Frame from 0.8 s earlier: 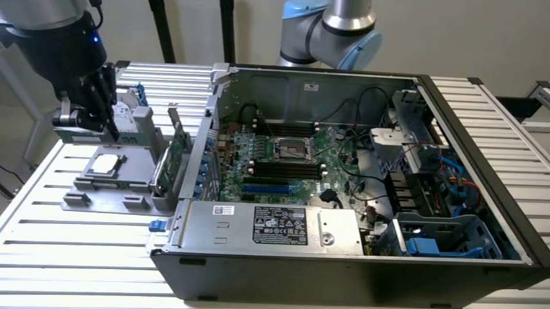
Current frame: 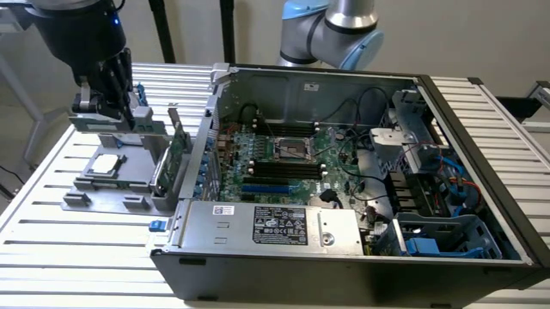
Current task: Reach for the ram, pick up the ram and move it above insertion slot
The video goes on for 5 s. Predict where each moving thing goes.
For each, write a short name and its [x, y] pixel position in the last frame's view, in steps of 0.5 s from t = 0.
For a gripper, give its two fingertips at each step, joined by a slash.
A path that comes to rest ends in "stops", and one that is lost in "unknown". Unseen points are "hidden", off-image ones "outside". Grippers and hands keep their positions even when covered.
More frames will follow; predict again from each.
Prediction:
green RAM stick: [118, 126] [130, 122] [142, 118] [154, 113] [168, 113] [182, 113] [196, 113] [209, 114] [223, 114] [235, 114] [247, 114]
gripper: [130, 127]/[129, 129] [141, 119]/[140, 122] [153, 115]/[152, 117] [167, 114]/[166, 116] [181, 114]/[180, 116] [195, 115]/[194, 117] [208, 115]/[208, 117] [221, 115]/[221, 117] [233, 116]/[233, 118] [246, 116]/[246, 118] [258, 117]/[258, 119]

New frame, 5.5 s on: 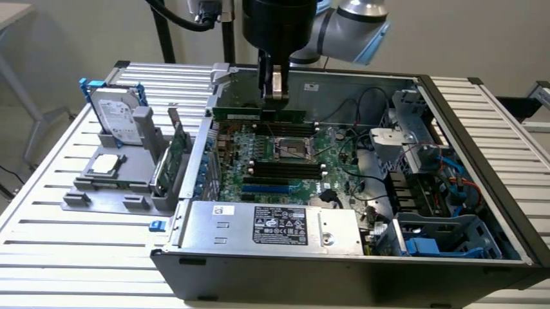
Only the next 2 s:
green RAM stick: [259, 115] [271, 115] [279, 113] [285, 109] [288, 106]
gripper: [269, 117]/[270, 119] [281, 117]/[281, 119] [291, 114]/[291, 116] [294, 110]/[295, 112] [297, 107]/[297, 109]

